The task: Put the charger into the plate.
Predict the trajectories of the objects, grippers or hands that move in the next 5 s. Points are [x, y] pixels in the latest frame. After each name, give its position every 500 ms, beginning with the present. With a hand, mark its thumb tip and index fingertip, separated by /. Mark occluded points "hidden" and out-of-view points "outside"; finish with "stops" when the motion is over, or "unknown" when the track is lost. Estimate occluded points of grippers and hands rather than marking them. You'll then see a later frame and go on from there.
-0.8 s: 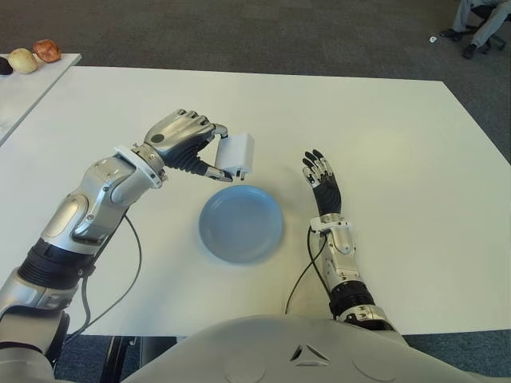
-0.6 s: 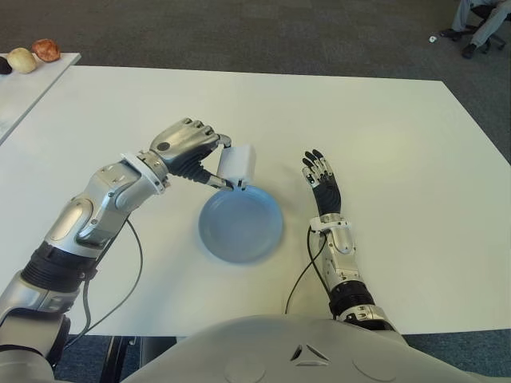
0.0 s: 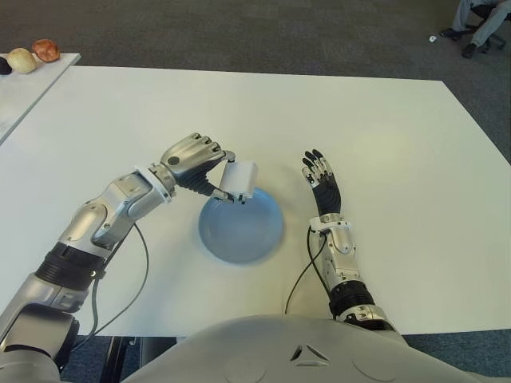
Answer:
white charger: [239, 180] [238, 189] [233, 198] [228, 206] [224, 213] stops
left robot hand: [232, 200]/[232, 160] [233, 206]/[234, 167] [234, 204]/[239, 162] [235, 201]/[244, 157] [236, 193]/[248, 146] [221, 146]/[221, 93] [174, 110]/[151, 85] [163, 133]/[144, 123] [170, 165]/[157, 162] [183, 182]/[171, 179] [193, 191]/[180, 187]

